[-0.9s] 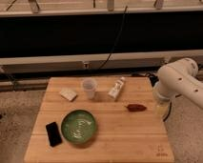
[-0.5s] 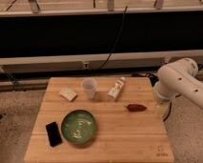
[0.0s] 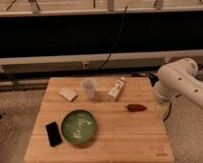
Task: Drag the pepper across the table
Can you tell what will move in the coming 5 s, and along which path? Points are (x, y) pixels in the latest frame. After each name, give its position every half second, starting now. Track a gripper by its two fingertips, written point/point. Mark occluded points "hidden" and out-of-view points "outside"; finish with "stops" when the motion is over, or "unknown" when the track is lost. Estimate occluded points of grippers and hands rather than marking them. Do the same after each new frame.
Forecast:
robot's right gripper: (157, 118)/(151, 95) (157, 118)/(151, 95) (150, 118)/(143, 96) (146, 117)/(141, 96) (143, 117)/(139, 97) (141, 117)/(137, 98) (139, 116)/(135, 98) (137, 116)/(133, 98) stops

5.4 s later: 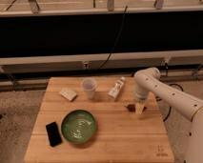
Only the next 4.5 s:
red chili pepper: (136, 108) (136, 108) (136, 108) (136, 108) (136, 108) (136, 107) (135, 106) (134, 105) (133, 108) (131, 111)
robot's right gripper: (137, 116)/(132, 99) (137, 115)/(132, 99) (137, 115)/(132, 99) (137, 114)/(131, 98) (136, 114)/(131, 98) (135, 111)/(131, 99) (134, 112)/(130, 103) (131, 106)/(131, 104) (131, 110)/(130, 109) (128, 113)/(128, 112)

